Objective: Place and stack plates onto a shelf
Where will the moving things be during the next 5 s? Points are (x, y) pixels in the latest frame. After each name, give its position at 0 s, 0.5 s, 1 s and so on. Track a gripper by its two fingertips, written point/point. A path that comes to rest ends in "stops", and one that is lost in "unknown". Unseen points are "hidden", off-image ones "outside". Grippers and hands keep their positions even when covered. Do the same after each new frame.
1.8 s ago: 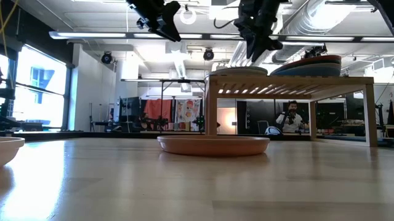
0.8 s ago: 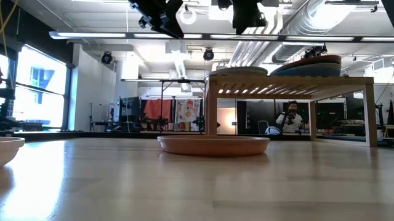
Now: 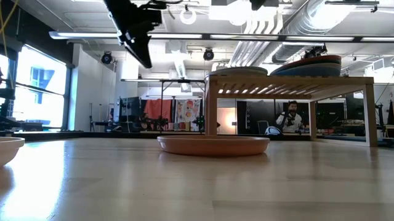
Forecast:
terracotta plate: (214, 145) (214, 145) (214, 145) (214, 145) (214, 145) (214, 145) (214, 145) (217, 145) (225, 143) (226, 122) (226, 99)
robot's left gripper: (149, 67)/(151, 67) (133, 73)/(134, 72) (118, 75)/(118, 75) (111, 76)/(110, 76) stops
robot's right gripper: (252, 5)/(254, 11) (252, 22)/(252, 28) (239, 44)/(237, 53) (222, 75)/(219, 82) (225, 120)/(222, 122) (217, 146)/(214, 143) (209, 152)/(210, 149) (217, 153)/(217, 153) (235, 148)/(235, 148) (233, 111)/(233, 111) (230, 72)/(230, 72)

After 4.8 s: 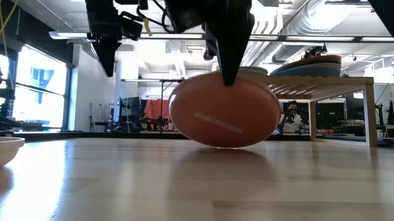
terracotta plate: (225, 110) (227, 82) (233, 44) (234, 16) (232, 19) (231, 39) (230, 58) (235, 63) (236, 66) (238, 69) (238, 69)
robot's left gripper: (110, 76)/(111, 76) (110, 78)/(111, 78) (110, 80)/(111, 80) (112, 80)/(114, 80) (112, 81)/(114, 81) (116, 81)/(118, 80) stops
robot's right gripper: (230, 87)/(230, 87) (234, 49)/(234, 49) outside outside (237, 3)/(237, 3) (241, 31)/(241, 31) (240, 53)/(240, 53) (242, 59)/(242, 59) (243, 61)/(243, 61) (244, 62)/(243, 62) (244, 57)/(243, 57)

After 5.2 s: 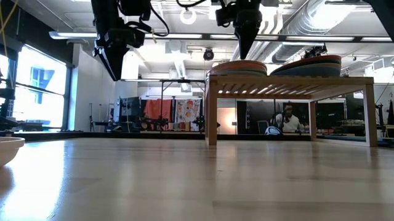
robot's left gripper: (116, 81)/(118, 80) (117, 81)/(119, 80) (117, 81)/(119, 80) (117, 81)/(119, 80) (104, 78)/(106, 76) (50, 93)/(45, 91) (19, 87)/(7, 82) outside outside outside outside
robot's right gripper: (243, 59)/(243, 60) (242, 67)/(242, 68) (241, 77)/(242, 77) (239, 70)/(240, 70) (229, 44)/(231, 46) (223, 26)/(226, 30) (225, 12)/(226, 18) (226, 6)/(227, 12) stops

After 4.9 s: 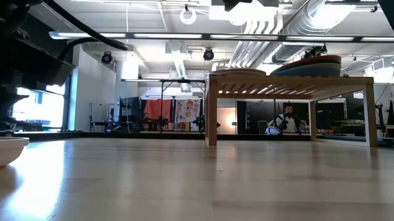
pale peach plate: (7, 151) (9, 152) (10, 154) (19, 134) (47, 67) (112, 46) (146, 45) (158, 46) (160, 48) (164, 43) (168, 42)
robot's left gripper: outside outside outside outside (36, 86)/(36, 86) (90, 66)/(90, 66) (129, 54)/(129, 54) (139, 49)/(139, 49) (141, 49)/(141, 49) (144, 47)/(144, 47) (148, 44)/(148, 44)
robot's right gripper: (227, 4)/(227, 11) (227, 4)/(227, 11) (227, 4)/(227, 11) (227, 4)/(228, 10) (227, 3)/(228, 10) (219, 10)/(222, 17) (210, 17)/(215, 22) (202, 20)/(209, 25) (191, 18)/(199, 24) (192, 29)/(200, 34) (197, 33)/(198, 33)

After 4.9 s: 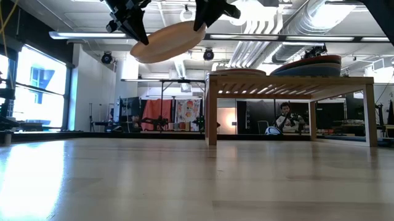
pale peach plate: (168, 42) (169, 41) (172, 40) (185, 37) (203, 37) (221, 41) (231, 48) (232, 63) (233, 63) (236, 57) (244, 57)
robot's left gripper: (147, 45)/(147, 45) (148, 44)/(149, 44) (149, 43)/(151, 40) (147, 26)/(149, 22) (142, 23)/(144, 20) (139, 30)/(141, 27) (137, 35)/(139, 32) (134, 38)/(137, 36) stops
robot's right gripper: (195, 32)/(198, 33) (200, 34)/(200, 34) (200, 33)/(200, 33) (210, 36)/(210, 36) (225, 32)/(225, 32) (238, 44)/(238, 44) (246, 55)/(246, 55) (246, 68)/(246, 68) (245, 70)/(245, 70) (249, 58)/(249, 58) (260, 60)/(260, 60)

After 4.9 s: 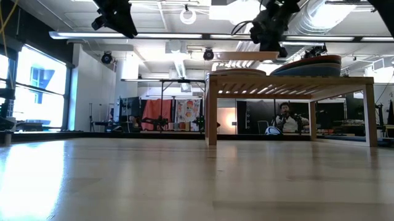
pale peach plate: (245, 56) (240, 64) (236, 68) stops
robot's left gripper: (133, 38)/(137, 36) (133, 39)/(136, 36) (133, 39)/(136, 36) (133, 39)/(136, 36) (133, 39)/(136, 36) (134, 42)/(137, 40) (136, 46)/(139, 44) (136, 46)/(139, 44) (136, 45)/(139, 43) (115, 23)/(119, 21) (105, 21)/(107, 17)
robot's right gripper: (259, 60)/(259, 60) (254, 66)/(254, 66) (252, 70)/(252, 70) (247, 68)/(249, 70) (248, 69)/(251, 71) (241, 68)/(244, 70) (242, 77)/(245, 78) (243, 81)/(246, 82) (238, 58)/(241, 60) (233, 29)/(235, 33) (238, 8)/(238, 14)

